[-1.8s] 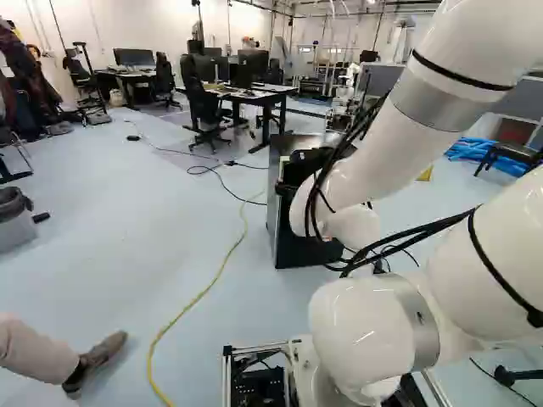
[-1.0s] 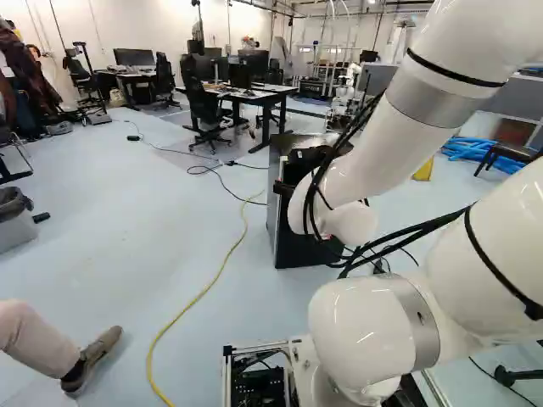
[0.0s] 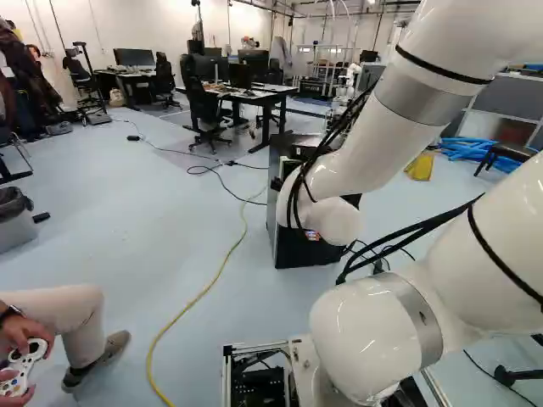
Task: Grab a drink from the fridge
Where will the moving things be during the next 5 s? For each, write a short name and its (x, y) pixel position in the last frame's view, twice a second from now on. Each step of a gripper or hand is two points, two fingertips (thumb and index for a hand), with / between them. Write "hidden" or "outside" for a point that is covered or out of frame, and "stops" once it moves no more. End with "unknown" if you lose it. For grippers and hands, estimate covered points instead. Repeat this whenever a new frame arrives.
white game controller: (21, 367) (33, 364) (39, 354) (44, 349) stops
hand on the left: (18, 372)/(35, 386) (28, 369)/(45, 383) (36, 359)/(52, 372) (41, 352)/(55, 367) stops
hand on the right: (25, 352)/(47, 356) (37, 350)/(57, 353) (41, 340)/(62, 343) (46, 334)/(66, 338) (48, 335)/(66, 338) (48, 337)/(65, 339) (48, 337)/(65, 339) (46, 338)/(65, 340) (43, 339)/(65, 339) (43, 339)/(66, 339) (48, 334)/(67, 339)
robot's right gripper: (279, 177)/(316, 181) (276, 179)/(312, 186) (271, 184)/(306, 192) (267, 184)/(301, 192) (262, 183)/(295, 191) (259, 182)/(290, 190) (258, 180)/(286, 190) (258, 173)/(284, 186) (266, 170)/(289, 186) (273, 169)/(294, 186) (277, 168)/(298, 185)

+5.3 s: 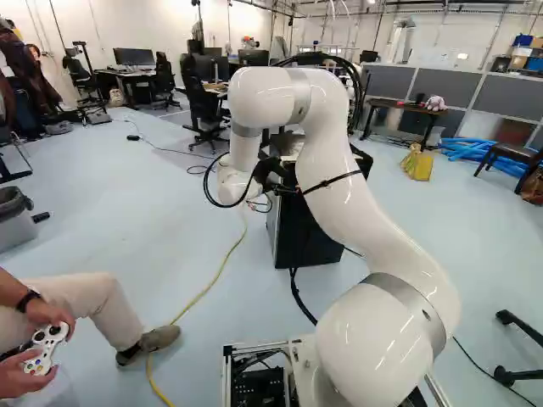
black fridge door: (317, 213) (317, 213) (317, 213) (317, 213) (317, 213) (318, 213) (318, 215) (320, 220) (322, 224) (326, 228) (331, 232)
hand on the right: (56, 326)/(68, 338) (46, 336)/(68, 338) (42, 339)/(69, 338) (41, 340)/(68, 338) (40, 340)/(68, 338) (38, 340)/(68, 338) (35, 340)/(68, 338) stops
robot's right gripper: (278, 168)/(299, 185) (278, 169)/(300, 183) (278, 169)/(300, 182) (279, 167)/(301, 181) (281, 167)/(303, 181) (283, 167)/(305, 181) (285, 169)/(308, 183) (287, 175)/(312, 187) (292, 179)/(318, 191) (301, 181)/(328, 193) (314, 185)/(343, 197)

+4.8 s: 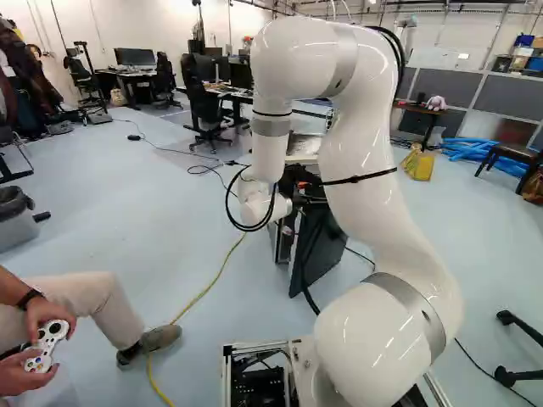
black fridge door: (327, 230) (335, 236) (344, 240) (356, 243) (368, 243) (379, 242) (389, 238) (395, 235) stops
robot's right gripper: (308, 183)/(337, 195) (324, 188)/(353, 201) (343, 194)/(374, 210) (366, 202)/(398, 221) (390, 208)/(419, 231) (409, 209)/(435, 235) (425, 208)/(447, 235) (432, 211)/(456, 239) (411, 206)/(445, 229) (387, 199)/(424, 216) (364, 199)/(400, 211)

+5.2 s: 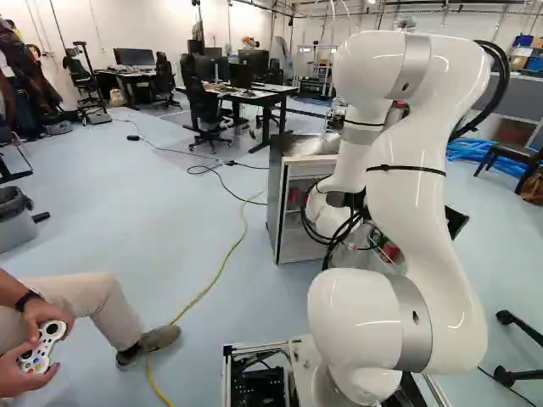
white game controller: (42, 347) (42, 348) (42, 348) (42, 347) (42, 346) (43, 346) (44, 346) (47, 347) (62, 349) (84, 344) (106, 338)
hand on the left: (34, 345)/(59, 363) (37, 343)/(59, 363) (37, 343)/(59, 364) (36, 346)/(59, 363) (37, 346)/(59, 363) (38, 347)/(59, 363) (38, 348)/(59, 363) (41, 348)/(60, 364) (57, 352)/(75, 365) (79, 348)/(96, 359) (101, 344)/(118, 352)
hand on the right: (34, 342)/(64, 337) (31, 342)/(65, 338) (31, 342)/(65, 338) (32, 340)/(65, 338) (36, 338)/(65, 336) (39, 337)/(66, 335) (41, 337)/(66, 335) (44, 337)/(67, 337) (60, 337)/(83, 337) (82, 333)/(103, 331) (103, 328)/(123, 325)
robot's right gripper: (356, 200)/(391, 210) (343, 200)/(375, 206) (333, 197)/(365, 201) (325, 196)/(355, 197) (316, 203)/(343, 201) (307, 211)/(333, 207) (309, 217)/(335, 214) (307, 220)/(332, 217) (305, 219)/(329, 216) (302, 216)/(325, 212) (301, 213)/(323, 208)

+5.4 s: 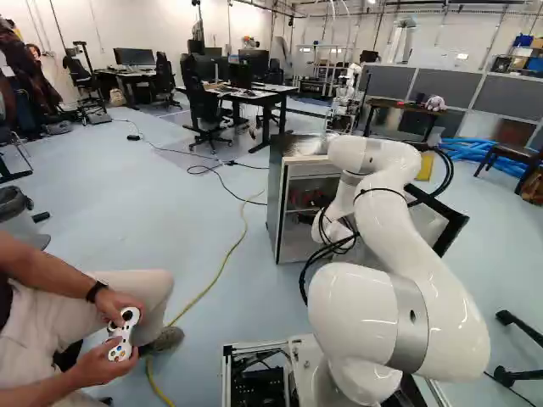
robot's right gripper: (299, 211)/(322, 206) (298, 209)/(320, 204) (297, 208)/(319, 204) (297, 207)/(319, 205) (298, 207)/(318, 205) (300, 206)/(315, 205) (300, 206)/(315, 205) (299, 204)/(314, 203) (299, 200)/(313, 199) stops

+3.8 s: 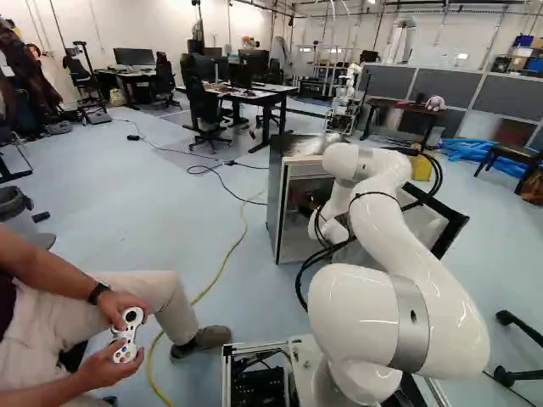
hand on the left: (124, 341)/(142, 348) (124, 341)/(142, 348) (124, 340)/(142, 348) (123, 341)/(142, 348) (119, 349)/(141, 348) (118, 351)/(141, 349) (120, 350)/(140, 350) stops
robot's right gripper: (299, 202)/(314, 200) (299, 199)/(313, 198) (298, 197)/(313, 196) (300, 196)/(314, 194) (300, 194)/(314, 193) (299, 194)/(313, 193) (302, 193)/(309, 193) (303, 191)/(310, 190) (303, 189)/(310, 188) stops

